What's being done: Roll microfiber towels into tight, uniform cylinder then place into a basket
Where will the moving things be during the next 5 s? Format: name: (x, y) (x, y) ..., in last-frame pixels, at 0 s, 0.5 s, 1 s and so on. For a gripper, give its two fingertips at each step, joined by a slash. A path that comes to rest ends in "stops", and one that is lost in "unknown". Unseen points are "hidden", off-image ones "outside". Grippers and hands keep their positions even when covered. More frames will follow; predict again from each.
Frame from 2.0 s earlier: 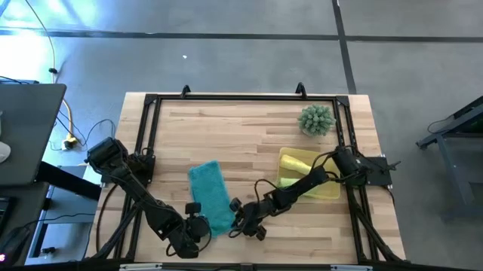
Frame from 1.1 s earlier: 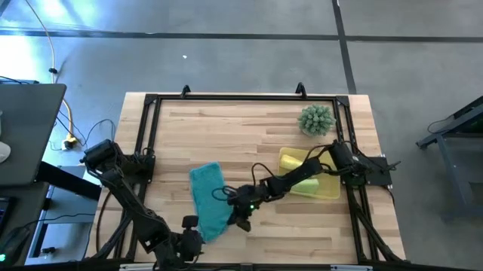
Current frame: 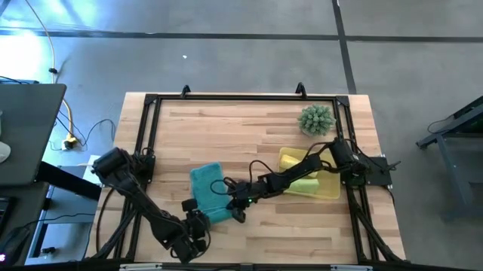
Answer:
robot's left gripper: (208, 217)/(209, 224) (205, 221)/(207, 227) (205, 220)/(208, 227) (205, 221)/(208, 227) (209, 228)/(211, 234) (214, 230)/(215, 238) (216, 226)/(216, 234) (212, 210)/(213, 217) (215, 217)/(216, 225) (208, 212)/(209, 222) (207, 216)/(209, 221)
robot's right gripper: (227, 208)/(227, 208) (231, 217)/(231, 212) (233, 226)/(230, 219) (231, 221)/(228, 211) (234, 217)/(233, 213) (234, 219)/(234, 219) (233, 213)/(233, 213) (235, 208)/(235, 208) stops

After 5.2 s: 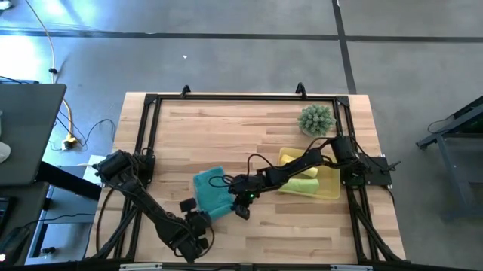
robot's right gripper: (234, 209)/(234, 209) (234, 210)/(234, 209) (234, 210)/(234, 209) (234, 210)/(234, 209) (234, 210)/(234, 209) (234, 212)/(234, 211) (233, 212)/(233, 212) (238, 215)/(236, 211) (233, 220)/(230, 214) (234, 216)/(230, 208) (235, 215)/(232, 208)

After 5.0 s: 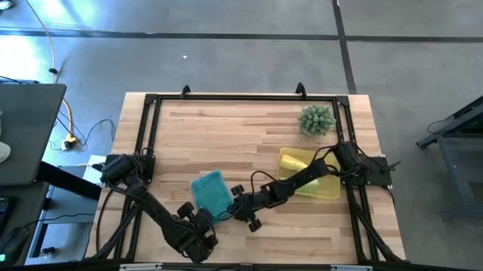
teal microfiber towel: (212, 197) (211, 199) (221, 202) (223, 202) (222, 203) (221, 203) (218, 209) (216, 212) (215, 213) (214, 213) (220, 213)
robot's left gripper: (205, 223)/(205, 223) (198, 225)/(199, 227) (207, 225)/(208, 229) (215, 221)/(218, 231) (213, 219)/(216, 227) (212, 226)/(212, 226) (212, 235)/(212, 236) (212, 237)/(212, 238) (212, 238)/(212, 238) (211, 239)/(211, 240) (201, 237)/(201, 241)
robot's right gripper: (235, 215)/(232, 208) (234, 212)/(234, 211) (240, 217)/(240, 217) (240, 217)/(240, 216) (240, 216)/(240, 216) (241, 211)/(239, 206) (244, 221)/(241, 217) (239, 227)/(234, 221) (237, 226)/(231, 218) (236, 221)/(234, 217) (243, 225)/(242, 225)

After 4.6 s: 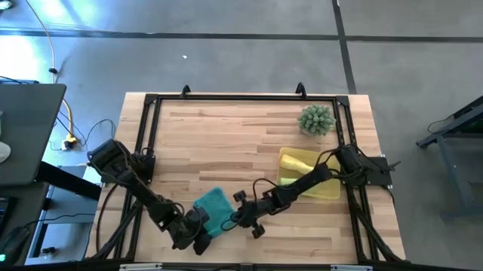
teal microfiber towel: (214, 213) (222, 213) (221, 212) (220, 212) (220, 211) (220, 211) (220, 211) (220, 213) (223, 210) stops
robot's left gripper: (210, 238)/(211, 240) (200, 239)/(200, 243) (216, 233)/(216, 238) (215, 231)/(216, 240) (212, 232)/(214, 240) (213, 232)/(214, 240) (213, 231)/(215, 239) (212, 237)/(213, 245) (216, 233)/(216, 242) (217, 217)/(218, 226) (216, 218)/(217, 225)

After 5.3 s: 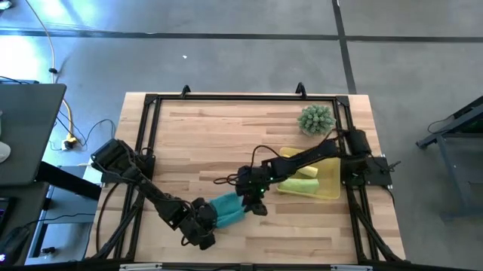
robot's left gripper: (214, 227)/(214, 227) (213, 227)/(213, 227) (213, 226)/(214, 227) (214, 227)/(214, 228) (202, 219)/(203, 225) (212, 214)/(212, 222) (219, 213)/(219, 220) (217, 215)/(217, 217) stops
robot's right gripper: (244, 213)/(242, 209) (245, 226)/(241, 220) (241, 223)/(236, 216) (240, 216)/(236, 208) (241, 213)/(240, 212) (243, 215)/(243, 215) (242, 214)/(242, 214) (242, 214)/(241, 212) (243, 224)/(240, 218) (241, 216)/(238, 207) (242, 209)/(241, 208)

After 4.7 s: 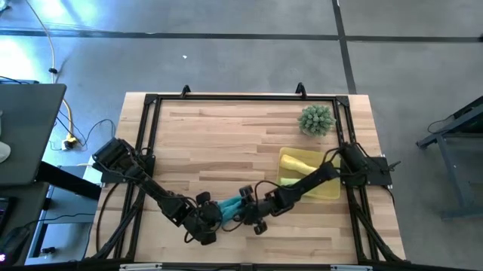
teal microfiber towel: (229, 208) (229, 206) (225, 190) (225, 190) (225, 189) (225, 189) (225, 190) (225, 190) (226, 177) (227, 184) (229, 198)
robot's left gripper: (217, 221)/(217, 222) (211, 213)/(212, 217) (220, 205)/(220, 210) (220, 200)/(220, 203) (222, 195)/(223, 198) (208, 196)/(209, 200) (217, 195)/(217, 199) (219, 184)/(220, 194) (215, 181)/(215, 181) (214, 180)/(214, 180) (217, 211)/(217, 211)
robot's right gripper: (241, 214)/(238, 206) (242, 208)/(242, 208) (237, 192)/(237, 192) (236, 191)/(236, 191) (236, 191)/(236, 191) (236, 191)/(236, 191) (236, 190)/(236, 190) (237, 191)/(237, 191) (237, 183)/(237, 183) (237, 180)/(237, 180) (240, 209)/(240, 209)

